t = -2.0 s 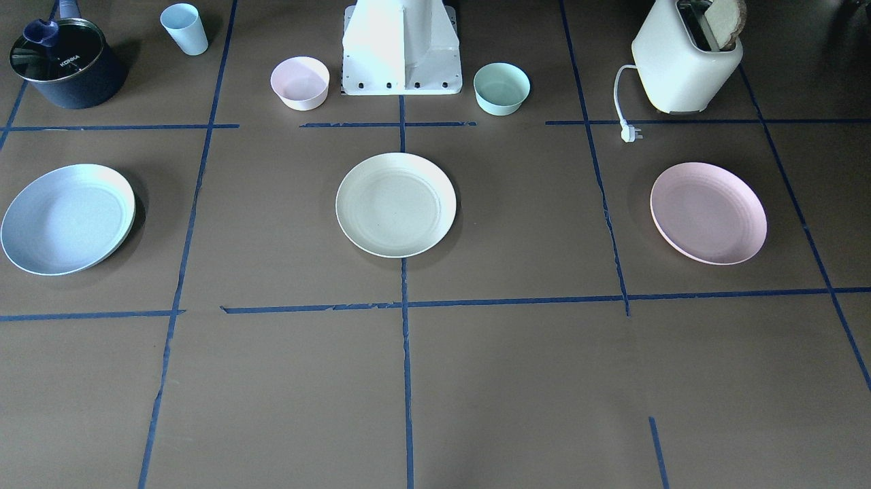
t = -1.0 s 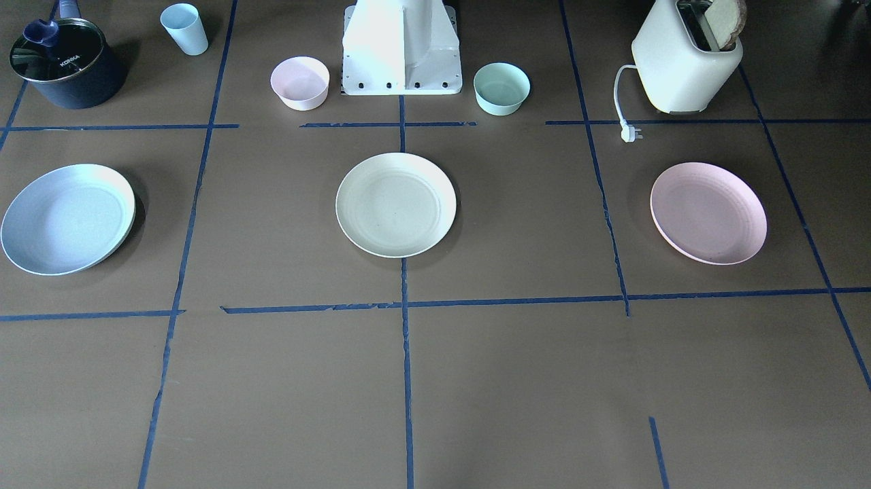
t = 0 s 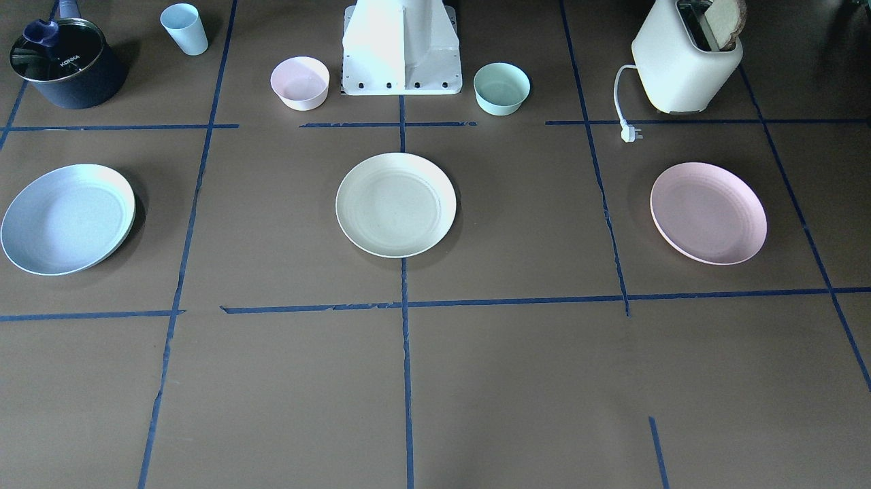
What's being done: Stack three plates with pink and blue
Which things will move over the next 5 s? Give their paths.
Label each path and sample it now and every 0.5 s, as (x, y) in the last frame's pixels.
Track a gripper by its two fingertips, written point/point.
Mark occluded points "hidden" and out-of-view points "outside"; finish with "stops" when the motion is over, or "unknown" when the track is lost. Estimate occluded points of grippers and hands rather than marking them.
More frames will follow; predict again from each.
pink plate: (708, 213) (708, 213) (708, 213) (708, 213) (679, 221) (647, 229) (549, 217) (417, 195) (393, 187) (394, 200) (395, 204)
robot's left gripper: outside/(869, 125) (854, 157)/(812, 155) (807, 197)/(771, 198) (781, 214)/(746, 215) (759, 216)/(740, 217) (730, 226)/(729, 226) (591, 221)/(590, 220) (476, 206)/(474, 205) (450, 195)/(447, 194) (471, 208)/(439, 197) (499, 210)/(457, 194)

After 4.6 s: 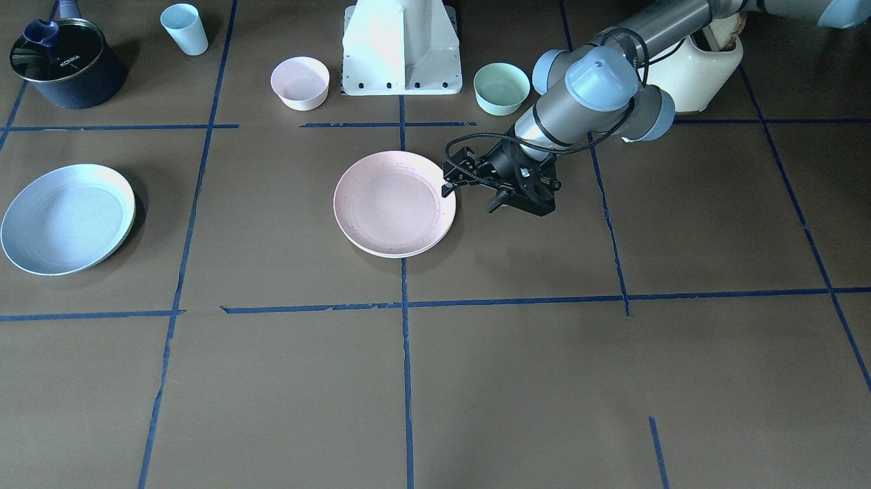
light blue plate: (68, 219) (68, 219) (68, 219) (98, 218) (162, 218) (245, 210) (347, 196) (393, 193) (393, 199) stops
robot's left gripper: (481, 210)/(443, 197) (500, 209)/(458, 194) (501, 208)/(459, 193) (500, 207)/(458, 192) (505, 202)/(464, 186) (507, 201)/(466, 184) (508, 201)/(466, 184) (509, 202)/(467, 185) (512, 202)/(470, 186) (557, 219)/(515, 205) (682, 243)/(635, 229)
robot's right gripper: outside outside (13, 224)/outside (11, 230)/outside (59, 233)/(57, 233) (204, 216)/(203, 217) (319, 200)/(317, 200) (332, 197)/(331, 198) (337, 176)/(311, 181) (221, 192)/(178, 198) (3, 221)/outside

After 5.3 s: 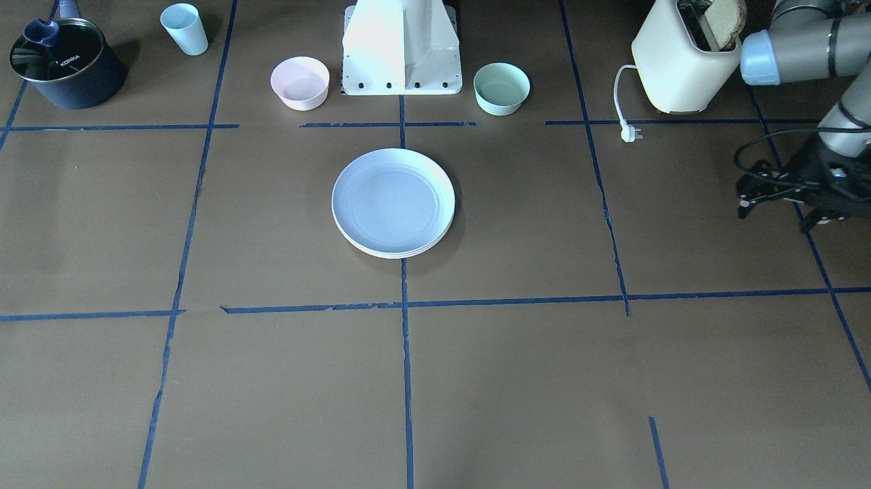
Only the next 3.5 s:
robot's left gripper: (797, 231)/(740, 217) outside/(836, 164) outside/(851, 145) outside/(854, 149) outside/(855, 151) outside/(856, 154) stops

